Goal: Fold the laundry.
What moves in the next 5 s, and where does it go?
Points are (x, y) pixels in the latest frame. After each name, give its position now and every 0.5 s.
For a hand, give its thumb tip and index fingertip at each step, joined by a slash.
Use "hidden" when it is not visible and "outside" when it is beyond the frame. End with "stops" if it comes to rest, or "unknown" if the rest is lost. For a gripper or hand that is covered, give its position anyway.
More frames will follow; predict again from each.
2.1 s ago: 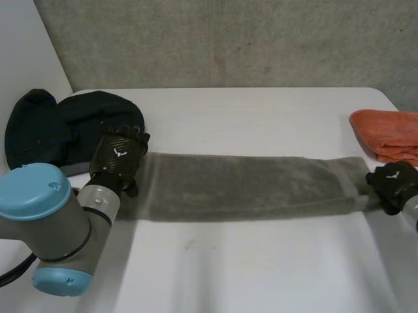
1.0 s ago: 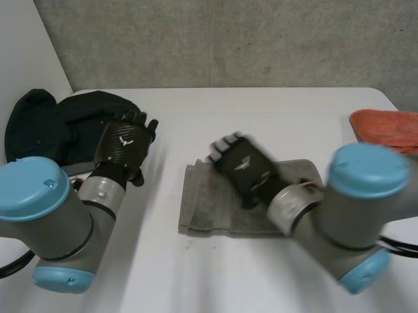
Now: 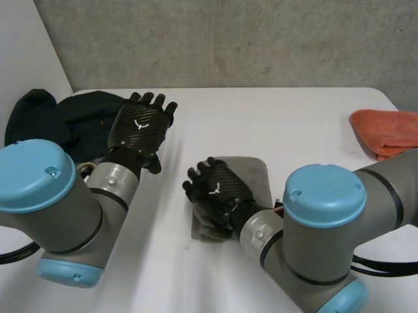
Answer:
gray towel: (233, 199) (234, 200) (234, 200) (234, 200) (235, 197) (255, 183) (335, 134) (395, 77) (400, 120) stops
left robot hand: (155, 171)/(174, 104) (195, 204)/(209, 143) (203, 194)/(228, 133) (204, 171)/(240, 108) (206, 175)/(245, 111) (203, 180)/(241, 118) (197, 184)/(234, 121) (198, 185)/(234, 122) (187, 182)/(219, 122) (127, 154)/(149, 108) (68, 127)/(78, 94)
right robot hand: (217, 228)/(185, 185) (263, 214)/(248, 161) (266, 215)/(251, 156) (258, 225)/(236, 165) (244, 232)/(223, 185) (258, 202)/(244, 171) (345, 141)/(333, 115) (413, 88)/(400, 56) (402, 147)/(383, 106) (335, 167)/(319, 115) (269, 187)/(255, 124)

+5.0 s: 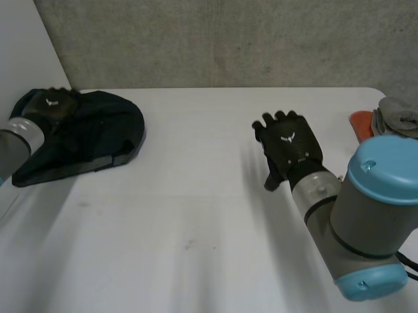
dark navy shorts: (73, 137) (73, 137) (72, 137) (103, 149) (200, 187) (208, 192) (212, 189) (224, 182) (236, 175) (241, 170) (244, 164)
left robot hand: (68, 127)/(78, 94) (92, 129)/(102, 99) (116, 132)/(125, 104) (169, 145)/(181, 112) (217, 162)/(239, 109) (132, 149)/(150, 98) (117, 170)/(137, 125) (119, 180)/(141, 136) (120, 190)/(145, 148) (126, 183)/(145, 151) (132, 170)/(144, 151)
right robot hand: (269, 187)/(255, 124) (274, 193)/(260, 131) (278, 199)/(264, 137) (299, 189)/(287, 128) (332, 167)/(320, 108) (305, 223)/(282, 166) (306, 249)/(288, 192) (307, 233)/(291, 177) (309, 218)/(295, 163) (302, 209)/(287, 165) (293, 202)/(276, 172)

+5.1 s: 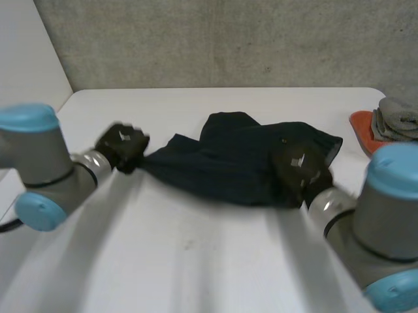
dark navy shorts: (244, 163) (192, 97) (205, 174) (214, 184) (216, 183) (216, 175) (218, 172) (221, 205) (225, 203) (227, 180) (229, 175)
left robot hand: (133, 168)/(144, 151) outside (125, 78)/(133, 59) (133, 153)/(153, 101) (133, 240)/(157, 193) (143, 253)/(160, 208) (145, 227)/(157, 202) (132, 274)/(150, 247) (141, 223)/(156, 198) (159, 149)/(168, 114) (157, 155)/(171, 106)
right robot hand: (291, 201)/(274, 173) outside (289, 102)/(278, 80) (308, 154)/(290, 101) (319, 215)/(292, 170) (309, 224)/(285, 183) (303, 212)/(283, 183) (325, 243)/(299, 215) (322, 208)/(299, 184) (308, 153)/(294, 118) (307, 174)/(294, 131)

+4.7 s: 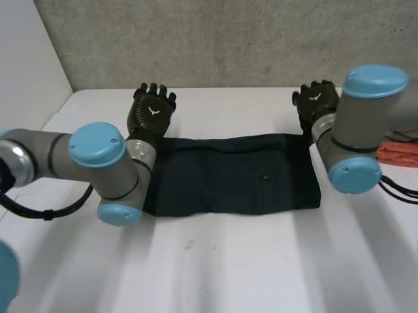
dark navy shorts: (229, 175) (229, 175) (231, 177) (245, 185) (227, 192) (217, 195) (217, 195) (215, 194) (209, 190) (203, 182) (243, 169)
left robot hand: (162, 141)/(173, 95) (153, 165)/(169, 116) (151, 175)/(167, 119) (147, 171)/(159, 108) (147, 155)/(157, 87) (164, 182)/(176, 126) (185, 194)/(206, 141) (190, 163)/(223, 95) (191, 168)/(224, 102) (197, 171)/(234, 102) (201, 172)/(241, 103)
right robot hand: (307, 143)/(295, 96) (307, 198)/(293, 157) (321, 196)/(311, 169) (307, 152)/(290, 130) (252, 158)/(226, 121) (242, 178)/(218, 143) (260, 197)/(243, 156) (258, 218)/(239, 158) (242, 225)/(218, 175) (232, 201)/(213, 168) (272, 179)/(256, 151)

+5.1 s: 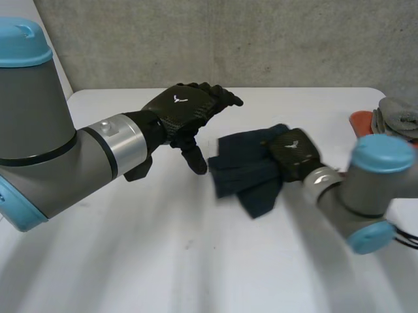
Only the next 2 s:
gray towel: (400, 120) (400, 120) (400, 120) (401, 127) (401, 128)
dark navy shorts: (253, 166) (323, 117) (396, 71) (396, 108) (396, 108)
left robot hand: (201, 172)/(242, 103) (204, 177)/(246, 108) (206, 183)/(245, 115) (210, 191)/(249, 124) (210, 194)/(248, 127)
right robot hand: (283, 175)/(266, 147) (347, 106)/(333, 77) outside outside outside

